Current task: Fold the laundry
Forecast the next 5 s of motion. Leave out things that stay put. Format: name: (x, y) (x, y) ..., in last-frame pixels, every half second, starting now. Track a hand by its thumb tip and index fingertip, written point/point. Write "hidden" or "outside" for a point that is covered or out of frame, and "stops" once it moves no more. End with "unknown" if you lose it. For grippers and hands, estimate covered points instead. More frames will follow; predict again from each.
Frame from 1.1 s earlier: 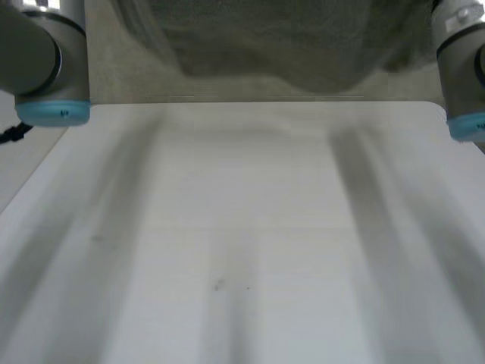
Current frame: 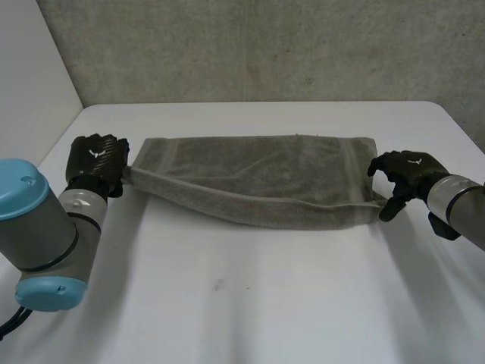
grey towel: (258, 180) (263, 207) (268, 234) (273, 238) (274, 236) (284, 237) (308, 241) (295, 237) (284, 244) (274, 250) (263, 255)
left robot hand: (124, 180)/(125, 155) (128, 194)/(133, 171) (133, 207)/(141, 186) (139, 210)/(153, 176) (137, 218)/(155, 156) (136, 224)/(151, 153) (136, 224)/(151, 151) (135, 223)/(150, 148) (166, 241)/(189, 167) (190, 257)/(218, 183) (192, 263)/(217, 188)
right robot hand: (383, 218)/(370, 174) (398, 214)/(381, 180) (413, 211)/(393, 186) (413, 201)/(391, 165) (424, 225)/(402, 176) (448, 251)/(430, 215) (482, 234)/(472, 208) (319, 210)/(294, 185) (316, 248)/(291, 200) (324, 265)/(300, 211) (291, 239)/(267, 204)

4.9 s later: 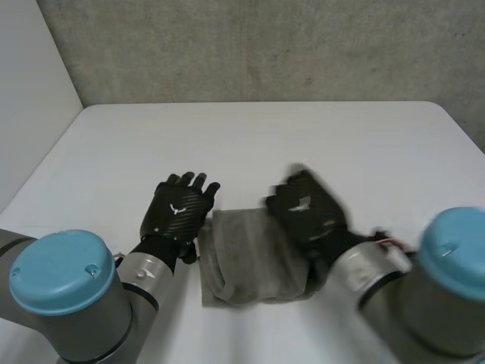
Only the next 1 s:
left robot hand: (189, 260)/(217, 185) (201, 273)/(218, 198) (212, 286)/(220, 211)
right robot hand: (292, 235)/(268, 203) (287, 253)/(264, 208) (281, 270)/(260, 212)

